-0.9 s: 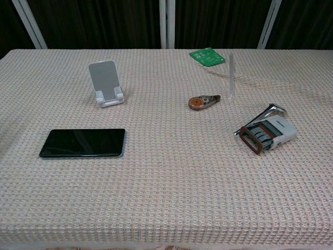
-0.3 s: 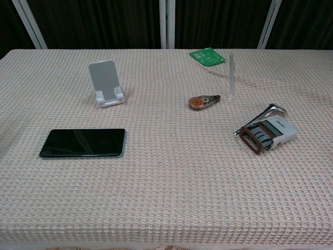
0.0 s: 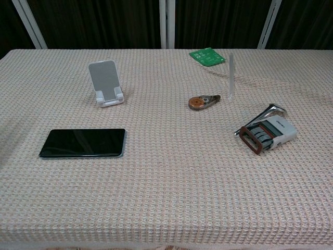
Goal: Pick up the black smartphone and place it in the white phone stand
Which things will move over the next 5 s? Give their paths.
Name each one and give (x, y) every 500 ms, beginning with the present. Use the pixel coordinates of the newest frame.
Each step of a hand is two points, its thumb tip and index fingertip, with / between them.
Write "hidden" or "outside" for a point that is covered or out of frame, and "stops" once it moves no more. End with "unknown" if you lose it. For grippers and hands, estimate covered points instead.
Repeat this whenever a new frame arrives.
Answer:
black smartphone: (83, 143) (83, 143) (83, 143) (83, 143) (83, 143) (83, 143) (84, 142) (82, 139) (81, 134) (65, 115) (57, 76)
silver and black robot hand: outside (6, 146)/(28, 74) (68, 154)/(86, 93) (70, 163)/(92, 114) (79, 161)/(97, 118) (81, 161)/(95, 124) (80, 158)/(92, 128) (75, 155)/(91, 125) (73, 152)/(88, 120) (56, 133)/(75, 100) (38, 86)/(70, 58)

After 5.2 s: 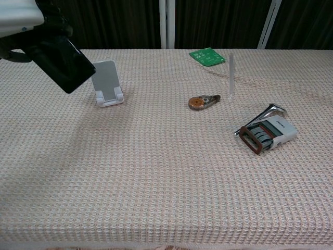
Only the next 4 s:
black smartphone: (55, 56) (88, 42) (105, 48) (106, 58) (101, 65) stops
silver and black robot hand: (31, 59)/(71, 35) (68, 42)/(109, 35) (87, 48)/(126, 49) (91, 59)/(127, 59) (85, 68)/(122, 65) (84, 69)/(121, 66) (79, 66)/(134, 60) (61, 59)/(114, 47) (29, 37)/(52, 10)

